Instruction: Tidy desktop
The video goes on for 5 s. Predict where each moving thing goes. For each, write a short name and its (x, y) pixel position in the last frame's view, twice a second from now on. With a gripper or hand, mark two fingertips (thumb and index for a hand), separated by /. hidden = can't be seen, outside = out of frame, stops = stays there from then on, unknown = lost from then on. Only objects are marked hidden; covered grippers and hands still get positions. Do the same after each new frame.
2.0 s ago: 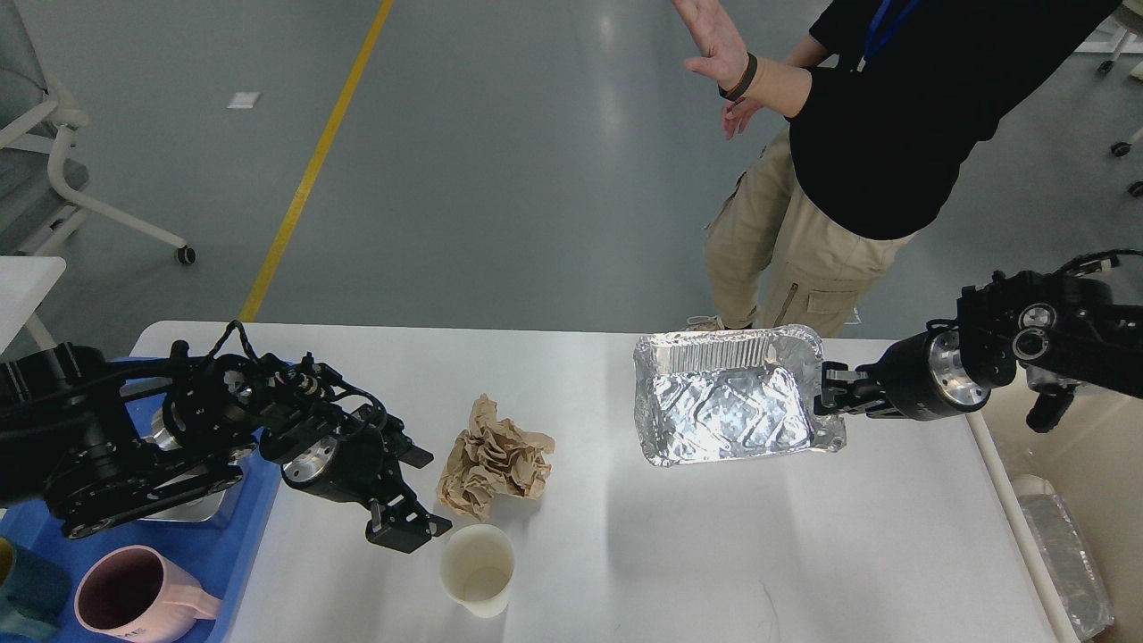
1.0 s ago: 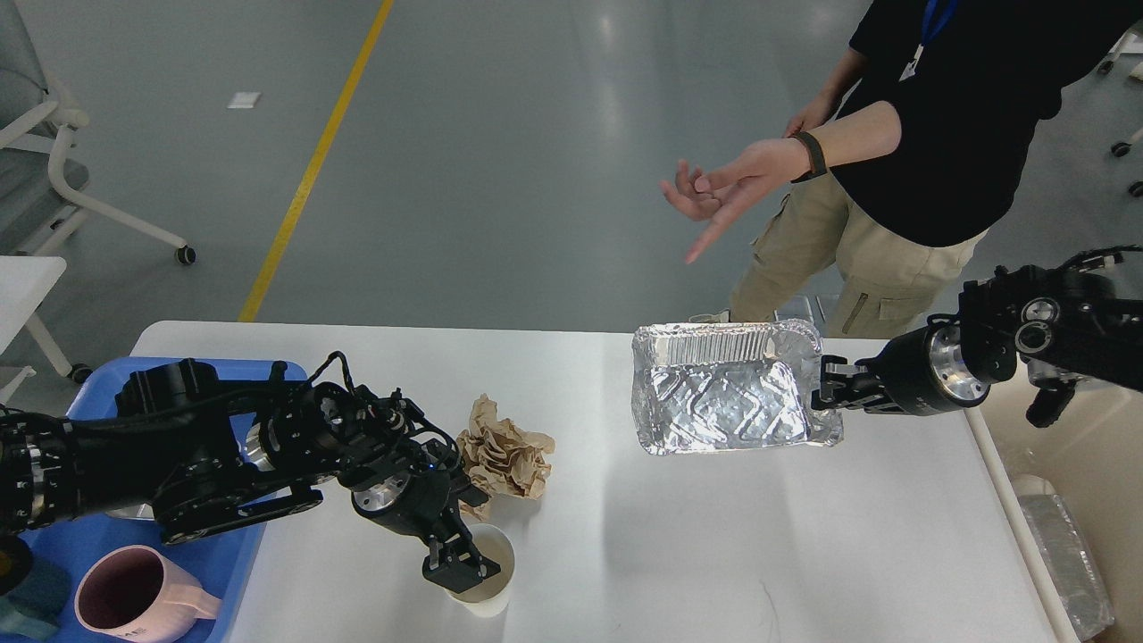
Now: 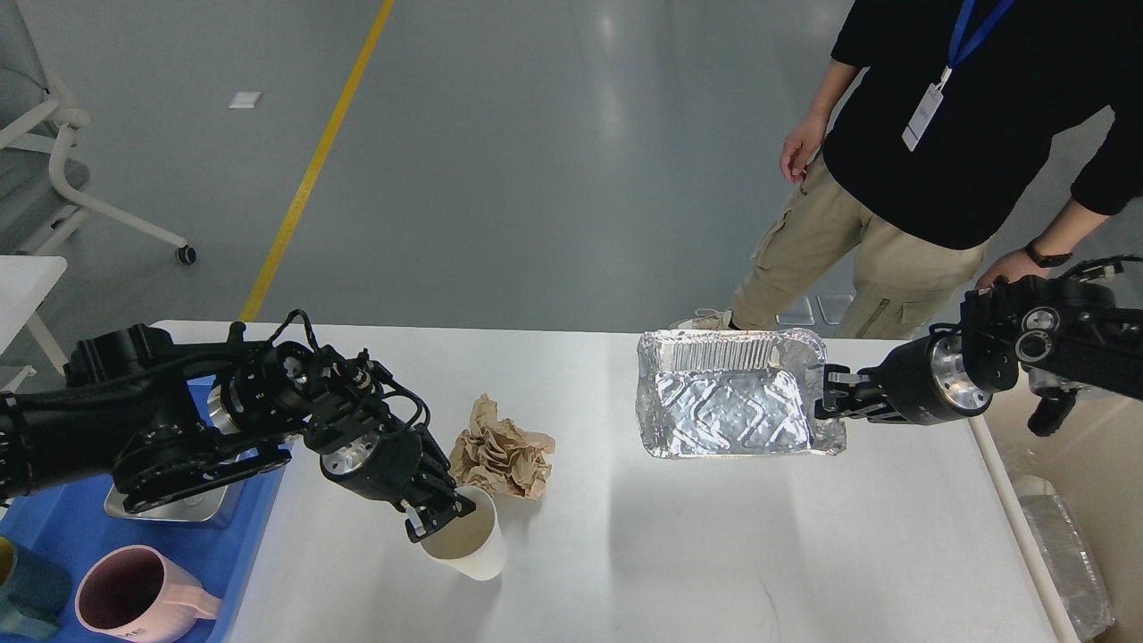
aluminum foil tray: (738, 393) (734, 405) (727, 414) (718, 411) (714, 404) (721, 401) (725, 406) (727, 408) (729, 412) stops
white paper cup: (464, 532) (517, 385) (606, 319) (686, 334) (710, 371) (725, 378) (722, 391) (702, 434) (703, 437) stops
hand on the right: (982, 284)/(980, 305) (912, 276)/(918, 294) (930, 287)/(936, 302) (916, 282)/(922, 298) (918, 291)/(925, 305) (912, 291)/(919, 305) stops
robot's left gripper: (479, 496)/(478, 495) (528, 344)/(527, 343) (608, 284)/(607, 282) (687, 303)/(685, 301) (714, 342)/(712, 339) (730, 350)/(722, 337) (755, 332)/(705, 286) (677, 223)/(618, 215) (450, 228)/(395, 243) (258, 373)/(191, 388) (199, 394)/(135, 429)
robot's right gripper: (812, 409)/(812, 409) (808, 416)/(808, 416) (802, 423)/(802, 423) (792, 420)/(792, 420) (788, 414)/(788, 414) (795, 412)/(795, 412) (801, 412)/(801, 412) stops

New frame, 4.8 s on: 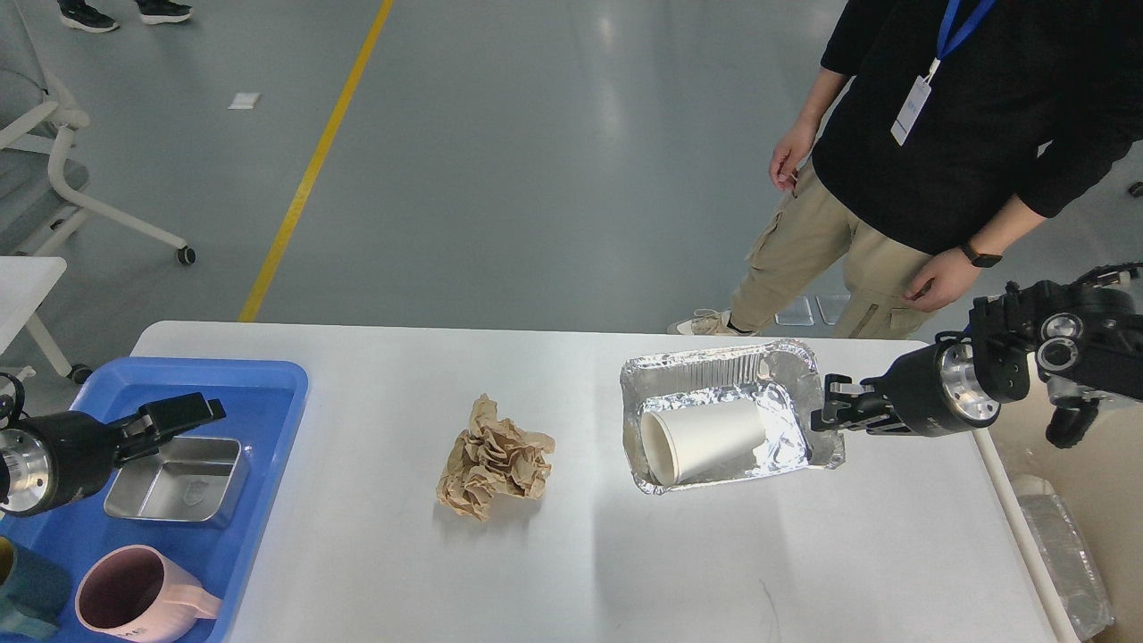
crumpled brown paper: (495, 461) (495, 461) (495, 461) (495, 461) (492, 463) (490, 465) (470, 438) (490, 301) (673, 268) (737, 335) (733, 361)
hand on the left: (789, 182)/(782, 191) (791, 180)/(784, 189) (791, 180)/(784, 189) (793, 182)/(786, 191) (793, 182)/(786, 191) (793, 182)/(786, 191) (793, 184)/(786, 193) (791, 182)/(784, 191) (754, 146)/(745, 157) (710, 124)/(699, 132) (708, 127)/(697, 136)
hand on the right: (905, 295)/(913, 307) (904, 295)/(911, 307) (905, 295)/(913, 307) (909, 293)/(914, 305) (909, 294)/(915, 307) (909, 296)/(916, 309) (911, 296)/(918, 309) (912, 295)/(920, 307) (857, 250)/(859, 262) (842, 192)/(844, 205) (843, 193)/(846, 205)
robot's left gripper: (218, 402)/(155, 435) (187, 381)/(125, 415) (264, 369)/(200, 352) (426, 394)/(384, 346) (514, 466)/(484, 413) (472, 465)/(471, 464) (449, 433)/(449, 432) (443, 280)/(442, 279) (651, 209)/(648, 206) (741, 311)/(719, 282) (674, 277)/(617, 245)

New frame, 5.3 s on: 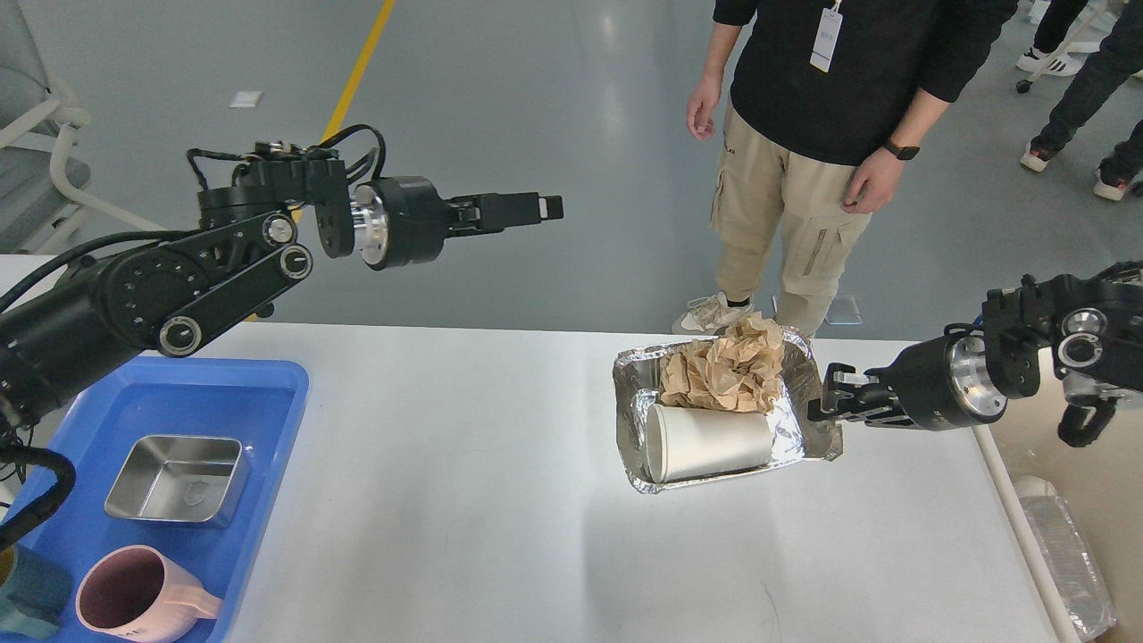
aluminum foil tray: (723, 409) (739, 402) (831, 352) (976, 357) (1084, 397) (1119, 414) (1125, 425) (1094, 552) (1079, 569) stops
white paper cup: (707, 441) (725, 436) (806, 367) (950, 352) (1064, 385) (1117, 407) (1130, 418) (1052, 538) (1043, 545) stops
crumpled brown paper: (727, 370) (745, 366) (851, 317) (1021, 330) (1116, 388) hidden hidden (1109, 557) (1094, 602) stops
hand on the left: (711, 130)/(700, 141) (730, 137)/(720, 148) (734, 141)/(723, 152) (731, 138)/(721, 148) (729, 139)/(720, 152) (729, 145)/(720, 155) (729, 146)/(720, 157) (729, 150)/(720, 161) (739, 153)/(728, 164) (698, 123)/(688, 134) (604, 103)/(591, 114)
hand on the right: (845, 198)/(848, 211) (855, 216)/(859, 227) (859, 218)/(863, 229) (863, 204)/(866, 216) (875, 197)/(875, 209) (875, 197)/(875, 209) (873, 202)/(875, 214) (875, 207)/(877, 220) (880, 223)/(882, 233) (819, 220)/(822, 232) (686, 192)/(687, 206)
robot's left gripper: (550, 187)/(500, 200) (287, 100)/(302, 162) (117, 100)/(174, 167) (78, 141)/(151, 203) (82, 238)/(161, 289) (80, 258)/(159, 308) (85, 262)/(165, 311) (90, 266)/(169, 316) (87, 263)/(166, 314) stops
robot's right gripper: (804, 409)/(804, 409) (824, 408)/(824, 408) (913, 385)/(913, 385) (1048, 419)/(1048, 419) (1134, 475)/(1134, 475) outside outside outside outside (1069, 326)/(1046, 399) (907, 204)/(861, 274)

